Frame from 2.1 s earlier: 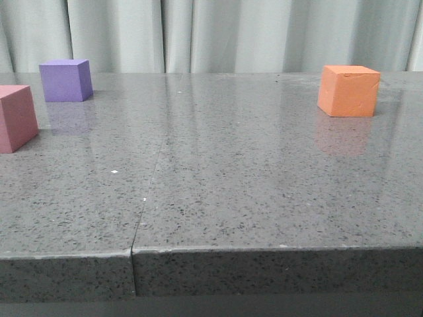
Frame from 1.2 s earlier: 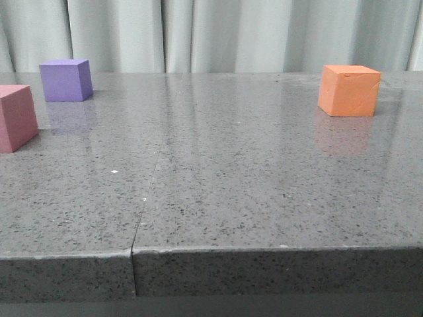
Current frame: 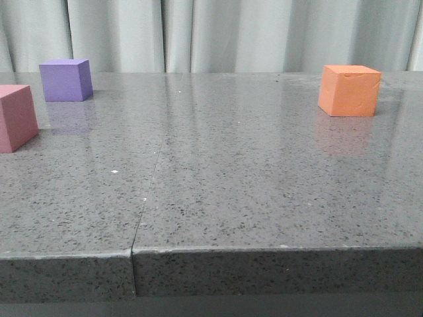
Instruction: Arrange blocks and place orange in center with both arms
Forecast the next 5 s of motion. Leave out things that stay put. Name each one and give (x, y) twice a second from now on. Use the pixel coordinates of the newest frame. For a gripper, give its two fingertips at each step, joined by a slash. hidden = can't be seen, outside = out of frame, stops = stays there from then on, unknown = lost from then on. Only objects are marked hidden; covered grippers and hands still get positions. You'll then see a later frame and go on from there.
orange block: (350, 90) (350, 90) (350, 90) (350, 90) (350, 90) (349, 89) (323, 91) (298, 92) (272, 93) (246, 95) (220, 97)
robot's right gripper: outside outside (406, 4)/outside (343, 28)/(392, 39) (334, 77)/(381, 85) (336, 93)/(369, 99) (334, 93)/(368, 99) (305, 91)/(338, 98) (239, 99)/(275, 107) (209, 90)/(244, 102) (201, 83)/(245, 99)

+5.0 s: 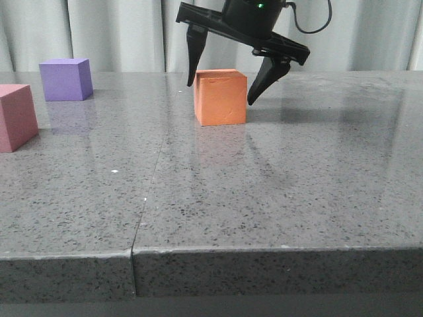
robot's right gripper: (201, 83)/(245, 99) (204, 57)/(252, 75) (275, 14)/(275, 14) (340, 8)/(340, 8) outside outside outside stops

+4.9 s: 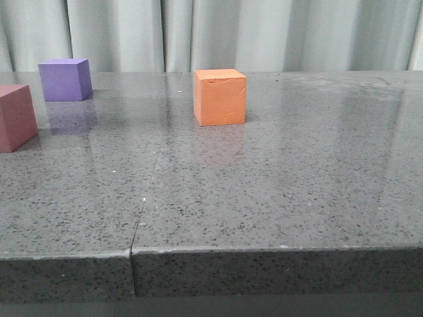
orange block: (220, 97) (220, 97) (220, 97) (220, 97) (221, 97) (207, 79) (172, 37) (98, 26) (42, 46) (40, 66) (39, 84)
robot's left gripper: outside outside (205, 20)/(221, 31) (207, 50)/(223, 63) (209, 56)/(221, 65) (207, 50)/(221, 56) outside outside (10, 0)/(49, 6) (5, 41)/(43, 43) (9, 43)/(47, 44)

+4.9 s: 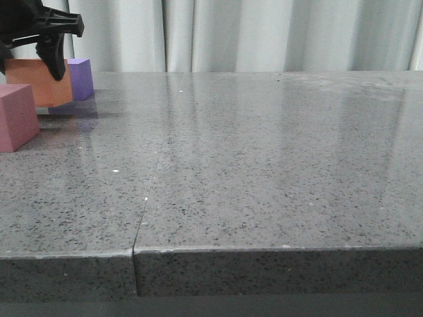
orange block: (38, 83) (40, 87) (40, 93) stops
robot's left gripper: (9, 43)/(46, 44) (9, 44)/(49, 45) (4, 40)/(52, 41) outside outside outside outside outside outside outside outside

